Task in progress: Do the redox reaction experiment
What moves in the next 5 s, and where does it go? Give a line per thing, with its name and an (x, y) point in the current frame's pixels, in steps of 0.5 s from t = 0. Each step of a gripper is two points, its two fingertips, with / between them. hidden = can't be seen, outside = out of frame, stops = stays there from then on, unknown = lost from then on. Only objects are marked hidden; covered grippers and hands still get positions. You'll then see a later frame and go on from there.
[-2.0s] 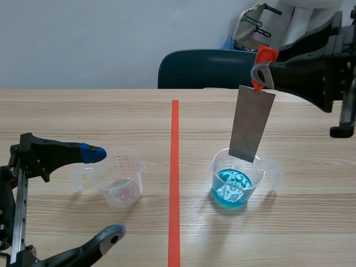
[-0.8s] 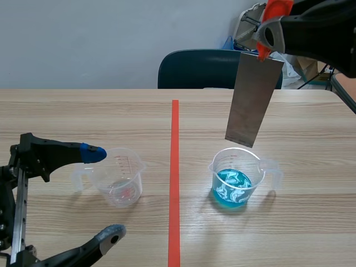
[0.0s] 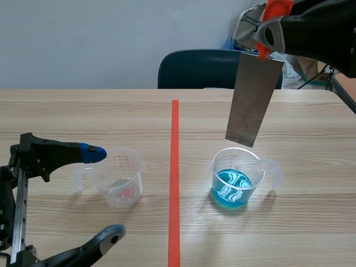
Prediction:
robot's left gripper: (95, 152)/(114, 215) (95, 152)/(114, 215) (95, 152)/(114, 215) (95, 152)/(114, 215) (95, 152)/(114, 215) (103, 177)/(103, 177) (138, 111)/(138, 111) (194, 136)/(194, 136) (203, 149)/(203, 149) (212, 147)/(212, 147) (211, 144)/(211, 144)

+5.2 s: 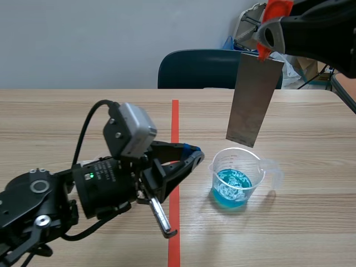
metal strip with red tape tab: (254, 92) (254, 93) (255, 93) (255, 93) (255, 93) (254, 93) (254, 92) (254, 92) (254, 92) (250, 92) (233, 88)
robot's left gripper: (196, 148)/(196, 148) (119, 126)/(132, 147) (26, 112)/(62, 176) outside/(5, 174) outside/(2, 170) outside outside outside outside outside outside

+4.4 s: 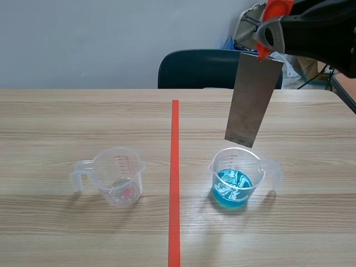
metal strip with red tape tab: (254, 92) (237, 88) (220, 84) (174, 83) (109, 84) (81, 85) (82, 93) stops
robot's right gripper: (267, 30)/(267, 29) (267, 30)/(267, 29) (247, 24)/(247, 23) (168, 5)/(169, 3) (88, 14)/(89, 13) (48, 11)/(49, 10) (55, 28)/(56, 27) stops

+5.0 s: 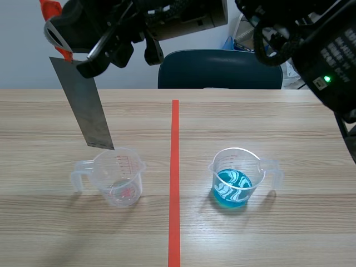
metal strip with red tape tab: (83, 95) (83, 95) (83, 95) (92, 107) (98, 120) (107, 131) (115, 146) (113, 152) (111, 157) (105, 163) (103, 165)
robot's right gripper: (56, 29)/(57, 28) (56, 29)/(57, 28) (56, 29)/(57, 28) (65, 46)/(66, 45) (78, 71)/(79, 70) (87, 87)/(88, 87) (102, 114)/(103, 114) (100, 120)/(101, 119) (95, 136)/(109, 116) (83, 151)/(112, 110) (82, 151)/(111, 110)

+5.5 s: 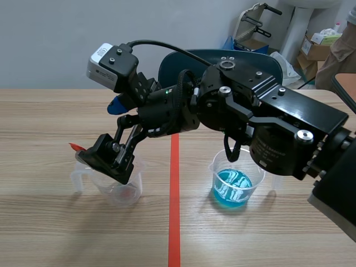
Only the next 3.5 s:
metal strip with red tape tab: (103, 165) (103, 165) (102, 167) (100, 175) (97, 182) (95, 188) (95, 186) (95, 184)
robot's left gripper: outside outside outside outside outside outside outside outside/(9, 121)
robot's right gripper: (82, 151)/(111, 110) (82, 151)/(111, 110) (82, 151)/(111, 110) (80, 149)/(110, 108) (76, 144)/(107, 103) (54, 82)/(97, 39) (136, 90)/(177, 54) (207, 114)/(254, 77)

